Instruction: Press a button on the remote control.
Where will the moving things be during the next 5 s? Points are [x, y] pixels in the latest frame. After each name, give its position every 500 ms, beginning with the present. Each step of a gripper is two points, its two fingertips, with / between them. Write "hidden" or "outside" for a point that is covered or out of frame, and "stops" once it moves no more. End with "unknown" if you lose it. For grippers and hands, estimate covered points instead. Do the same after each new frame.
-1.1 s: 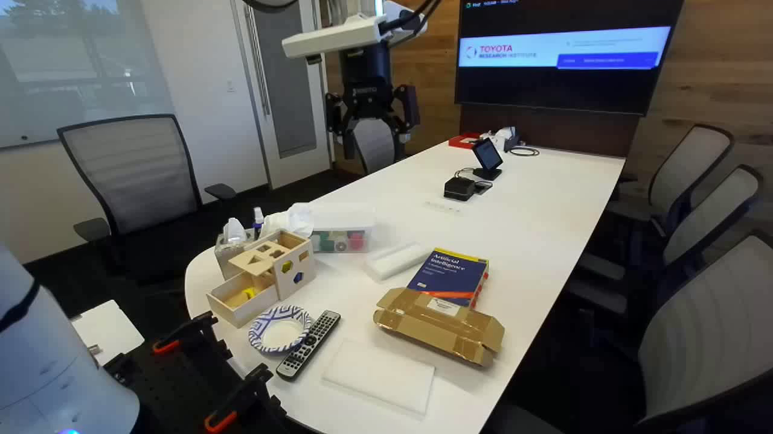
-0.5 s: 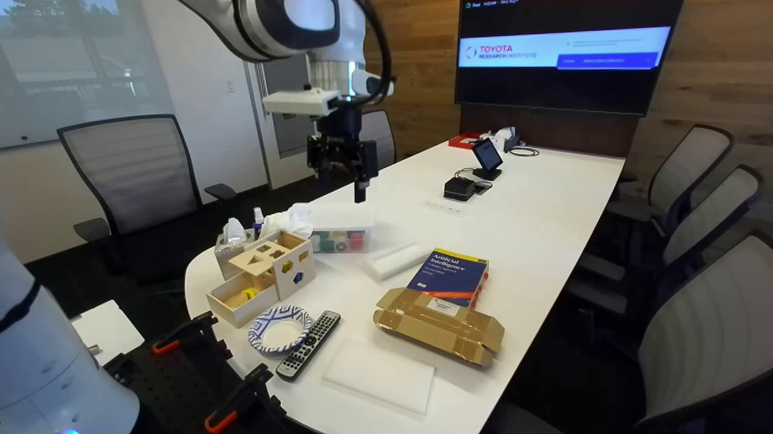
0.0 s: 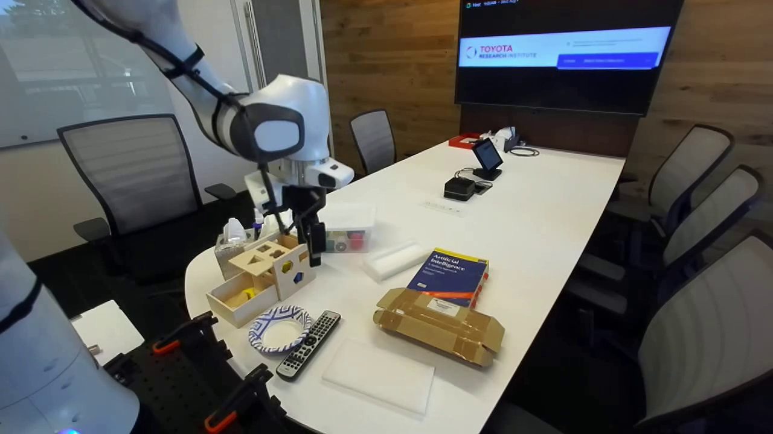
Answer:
gripper: [318, 262]/[305, 242] [293, 298]/[294, 283] [292, 312]/[292, 311] [299, 323]/[299, 322] [304, 331]/[305, 330] [306, 336]/[306, 336] [310, 338]/[310, 338] stops

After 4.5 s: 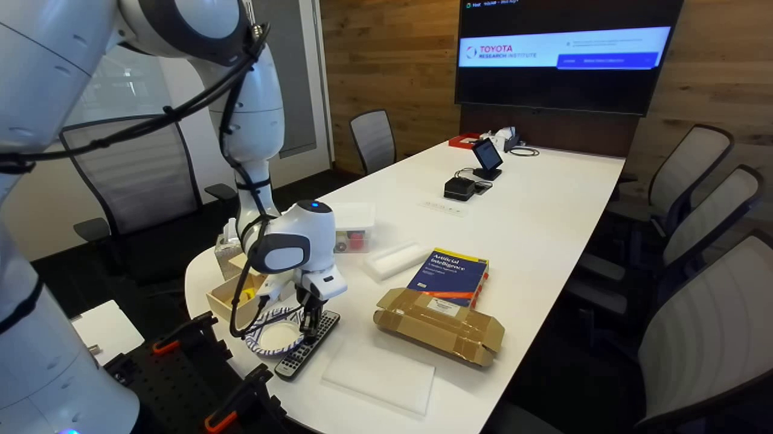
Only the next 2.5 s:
gripper: [313, 339]/[314, 339] [313, 339]/[314, 339] [312, 337]/[312, 337] [323, 318]/[323, 316] [339, 282]/[333, 268] [343, 258]/[323, 242]

